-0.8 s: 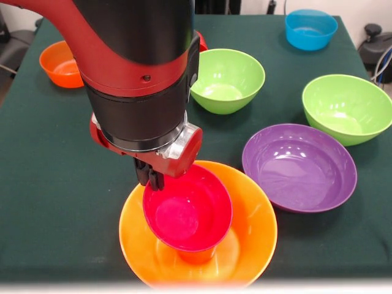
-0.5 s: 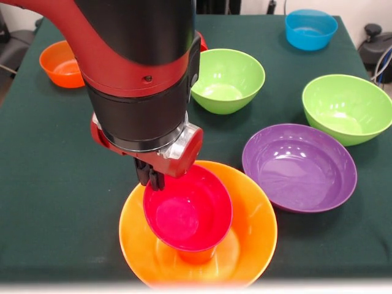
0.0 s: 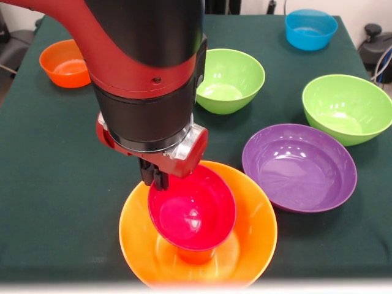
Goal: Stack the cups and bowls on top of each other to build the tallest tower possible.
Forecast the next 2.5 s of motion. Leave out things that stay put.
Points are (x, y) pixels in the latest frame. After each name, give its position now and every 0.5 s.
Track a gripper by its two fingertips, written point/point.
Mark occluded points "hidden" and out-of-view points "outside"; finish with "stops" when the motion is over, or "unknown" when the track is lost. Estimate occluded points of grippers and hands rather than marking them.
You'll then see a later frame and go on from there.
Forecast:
robot gripper: (148, 184)/(162, 189) (149, 183)/(166, 190) (136, 176)/(176, 195) (136, 176)/(175, 194) (135, 158)/(178, 177) (141, 113)/(189, 134)

